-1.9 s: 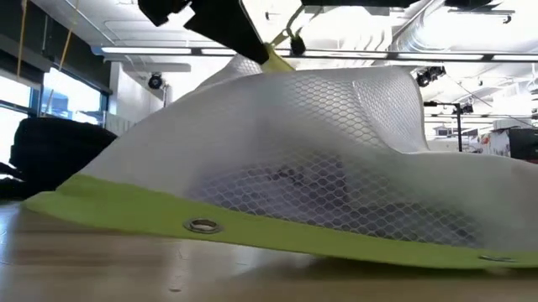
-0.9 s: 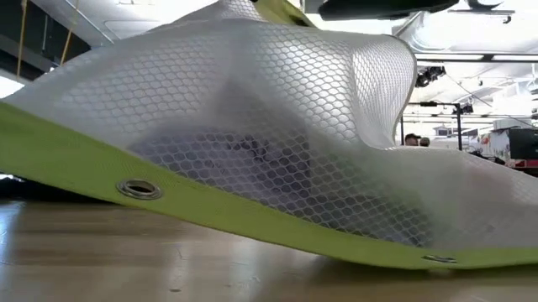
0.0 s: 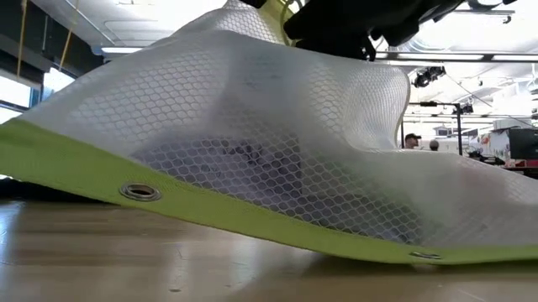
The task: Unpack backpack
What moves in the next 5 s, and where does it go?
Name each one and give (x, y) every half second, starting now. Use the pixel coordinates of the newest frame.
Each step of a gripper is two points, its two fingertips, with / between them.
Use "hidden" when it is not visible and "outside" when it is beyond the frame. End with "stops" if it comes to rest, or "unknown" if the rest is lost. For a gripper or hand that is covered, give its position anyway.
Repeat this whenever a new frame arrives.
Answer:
mesh zipper pouch with yellow-green trim: (277, 149) (277, 151) (280, 147) (278, 138) (265, 114) (274, 98) (319, 96) (390, 170) (403, 196) stops
robot's left gripper: outside outside outside outside outside outside outside (327, 101)/(329, 102) (306, 10)/(309, 3) (140, 108)/(134, 109) (93, 132)/(86, 131)
robot's right gripper: (285, 37)/(281, 63) (288, 64)/(288, 65) (358, 62)/(358, 62) (434, 96)/(434, 96) (512, 90)/(512, 90) (463, 39)/(463, 39) outside outside outside/(531, 87) outside outside

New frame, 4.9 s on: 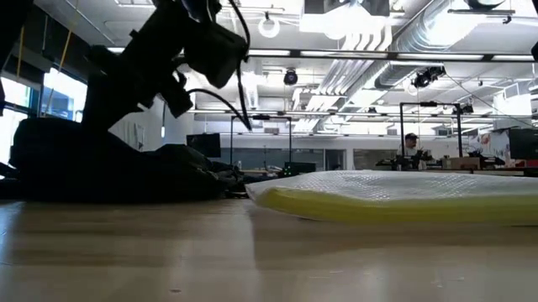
black backpack: (118, 165) (121, 165) (139, 159) (219, 109) (236, 108) (203, 112) stops
robot's left gripper: (89, 129)/(82, 128) (96, 151)/(90, 153) (130, 129)/(130, 129) (229, 24)/(229, 24) (254, 18)/(254, 18) outside outside outside stops
robot's right gripper: outside outside outside (530, 74)/(491, 78) (312, 58)/(310, 64) (314, 183)/(312, 180) (323, 68)/(319, 72) outside outside outside outside

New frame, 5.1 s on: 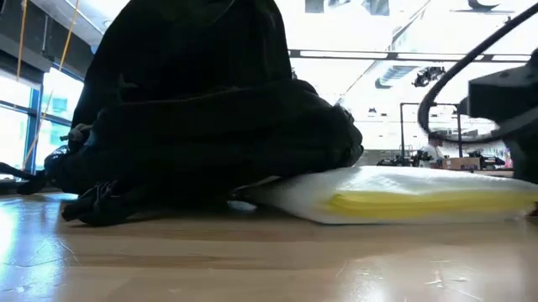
mesh zipper pouch with yellow-green trim: (395, 195) (383, 126) (371, 57) (340, 64) (296, 122) (289, 133) (297, 137) (305, 142) (329, 141) (342, 141) (354, 149)
black backpack: (203, 113) (222, 120) (240, 127) (249, 129) (250, 126) (249, 125) (245, 127) (240, 130) (251, 130) (256, 129) (283, 123)
robot's left gripper: outside (239, 5)/(239, 5) (272, 26)/(272, 26) (288, 14)/(288, 14) (301, 7)/(301, 7) outside (348, 18)/(348, 18) (341, 10)/(341, 10) (339, 7)/(339, 7) (338, 4)/(338, 4) outside
robot's right gripper: outside/(536, 225) (524, 2)/(524, 2) outside outside (378, 100)/(378, 100) (366, 92)/(366, 92) (351, 130)/(351, 130) (354, 121)/(354, 119) (415, 57)/(404, 58) outside (268, 155)/(267, 157)

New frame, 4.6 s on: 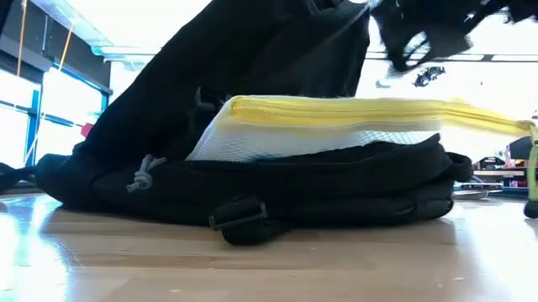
mesh zipper pouch with yellow-green trim: (343, 141) (357, 151) (403, 122) (401, 126) (399, 130) (402, 133) (403, 135) (403, 137) (403, 137) (392, 131) (367, 116)
black backpack: (256, 128) (290, 122) (324, 122) (307, 122) (290, 122) (298, 123) (303, 124) (303, 124) (303, 124) (298, 123) (289, 121)
robot's right gripper: outside/(396, 19) (261, 155)/(263, 156) (268, 108)/(269, 110) outside/(514, 30) (468, 184)/(437, 180) (280, 121)/(279, 123) outside/(525, 48) outside outside outside/(478, 111) (382, 21)/(382, 21)

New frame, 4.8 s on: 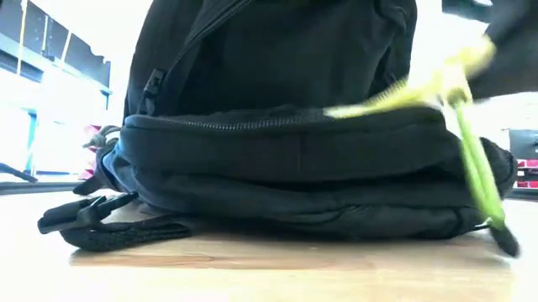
mesh zipper pouch with yellow-green trim: (374, 122) (356, 107) (338, 92) (328, 79) (349, 77) (357, 75) (214, 101) (218, 144) (221, 154) (231, 154) hidden
black backpack: (290, 122) (289, 121) (287, 120) (287, 119) (292, 121) (294, 122) (277, 119) (253, 121) (248, 122) (249, 121) (241, 117)
robot's right gripper: (440, 100)/(437, 98) (311, 20)/(311, 20) (276, 84)/(276, 84) (334, 73)/(334, 73) (370, 7)/(327, 4) outside/(504, 111) (377, 163)/(376, 162) (322, 172)/(322, 172) (365, 156)/(359, 138) (456, 95)/(423, 96) (313, 193)/(313, 192)

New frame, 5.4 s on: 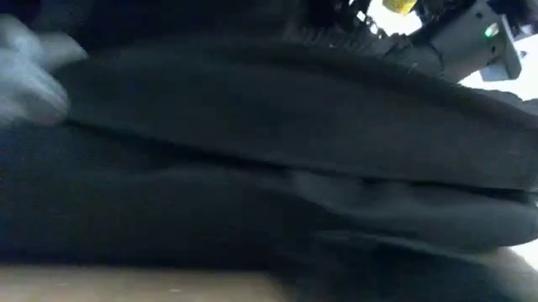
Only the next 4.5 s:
black backpack: (227, 113) (212, 113) (196, 113) (190, 111) (179, 113) (175, 116) (172, 120) (170, 120) stops
robot's right gripper: (267, 148)/(267, 148) (364, 153)/(355, 148) (335, 128)/(335, 130) (314, 184)/(316, 183) (340, 89)/(340, 89) (382, 91)/(382, 91) (433, 125)/(437, 123) (467, 164)/(459, 159) (494, 176)/(479, 156) (477, 195)/(466, 169)

